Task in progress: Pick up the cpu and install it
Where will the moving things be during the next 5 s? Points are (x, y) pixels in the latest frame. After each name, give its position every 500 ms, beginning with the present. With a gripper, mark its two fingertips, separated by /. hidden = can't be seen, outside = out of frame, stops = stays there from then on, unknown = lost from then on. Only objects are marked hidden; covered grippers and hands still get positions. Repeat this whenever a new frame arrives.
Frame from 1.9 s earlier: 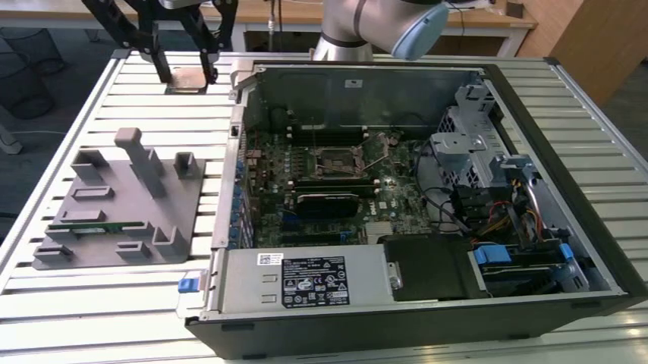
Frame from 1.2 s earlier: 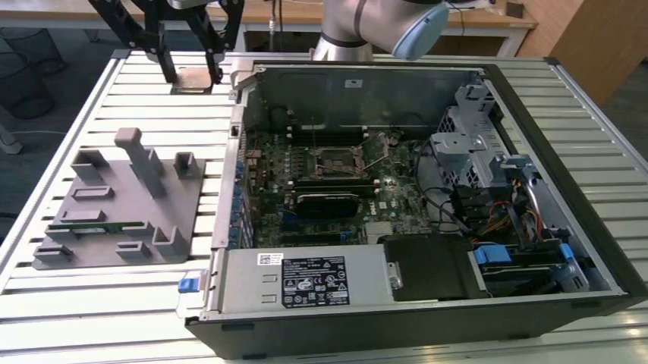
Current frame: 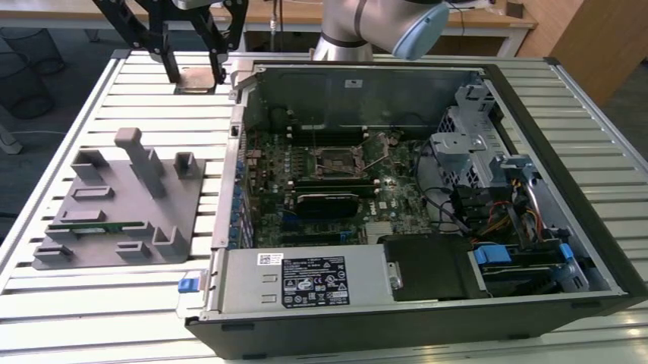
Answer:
silver square CPU: (195, 80) (197, 80) (197, 80) (197, 80) (202, 80) (207, 80) (211, 80) (216, 80) (219, 80) (222, 80) (224, 80)
gripper: (221, 91)/(184, 92) (221, 92)/(185, 92) (222, 92)/(185, 92) (222, 92)/(186, 92) (223, 91)/(186, 92) (228, 91)/(192, 92) (235, 91)/(199, 92) (240, 91)/(204, 92) (242, 91)/(206, 92) (245, 91)/(209, 92) (248, 92)/(212, 92)

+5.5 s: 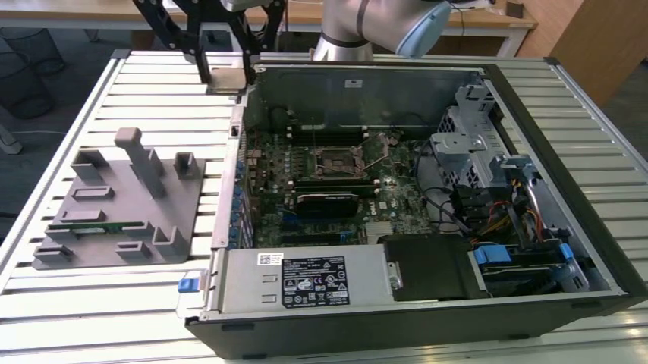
silver square CPU: (227, 81) (230, 82) (238, 82) (248, 83) (263, 83) (279, 83) (294, 84) (310, 84) (321, 84) (330, 85) (334, 86)
gripper: (250, 92)/(214, 92) (253, 92)/(217, 92) (258, 93)/(222, 93) (269, 93)/(234, 94) (287, 94)/(253, 94) (303, 95)/(270, 95) (313, 94)/(281, 94) (325, 93)/(293, 93) (337, 93)/(306, 93) (345, 93)/(314, 94) (349, 94)/(318, 94)

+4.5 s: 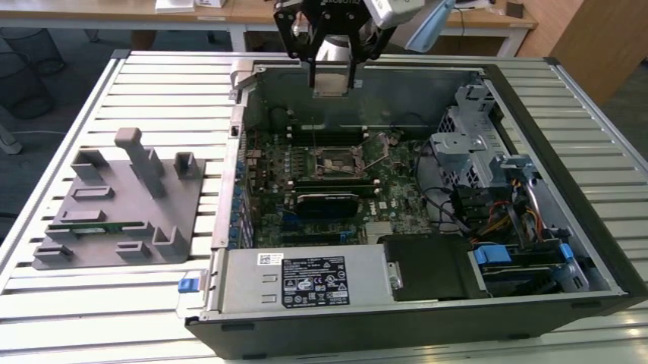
gripper: (345, 93)/(314, 94) (349, 94)/(318, 94) (351, 95)/(320, 95) (351, 96)/(320, 95) (351, 98)/(320, 95) (352, 100)/(321, 95) (351, 101)/(321, 95) (351, 103)/(322, 95) stops

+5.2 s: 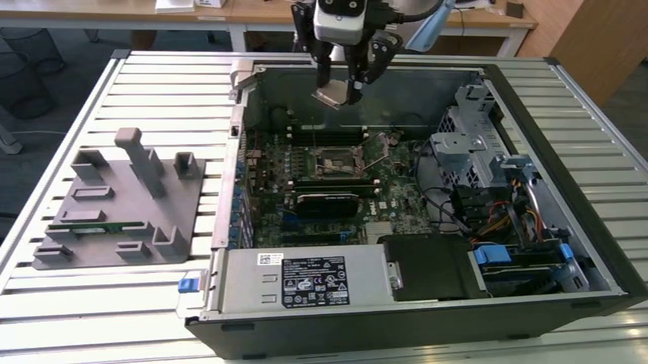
gripper: (350, 108)/(325, 95) (349, 110)/(326, 95) (349, 111)/(327, 95) (348, 112)/(328, 95) (347, 113)/(329, 96) (347, 114)/(330, 96) (346, 115)/(331, 97) (345, 116)/(332, 97) (344, 117)/(333, 98) stops

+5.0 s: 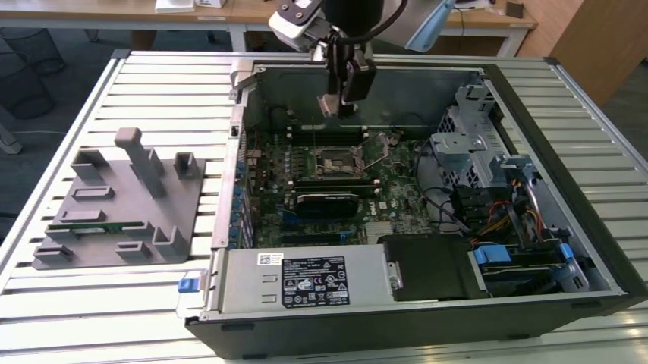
silver square CPU: (337, 104) (341, 107) (342, 110) (342, 112) (342, 113) (342, 114) (342, 117) (342, 120) (342, 124) (342, 128) (342, 131)
gripper: (344, 122)/(335, 103) (347, 125)/(339, 106) (349, 127)/(341, 107) (348, 129)/(342, 110) (348, 130)/(342, 111) (347, 130)/(341, 111) (346, 133)/(341, 115) (347, 136)/(341, 118) (346, 140)/(341, 122) (345, 144)/(341, 126) (345, 146)/(341, 128)

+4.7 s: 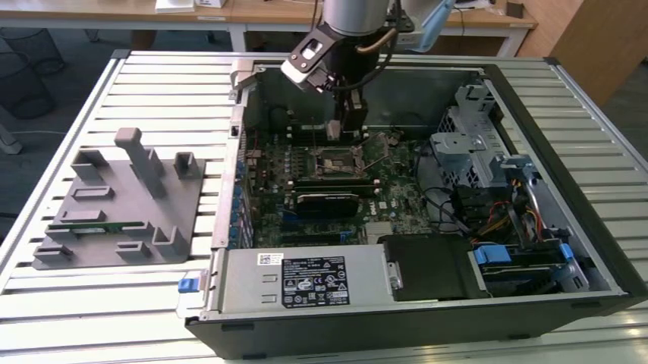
silver square CPU: (342, 129) (342, 132) (342, 135) (341, 138) (340, 141) (340, 144) (340, 147) (340, 150) (339, 153) stops
gripper: (345, 145)/(341, 127) (345, 147)/(341, 129) (345, 150)/(340, 132) (344, 154)/(340, 136) (344, 157)/(339, 139) (343, 160)/(339, 142) (343, 162)/(339, 144) (345, 164)/(341, 146) (344, 167)/(340, 149) stops

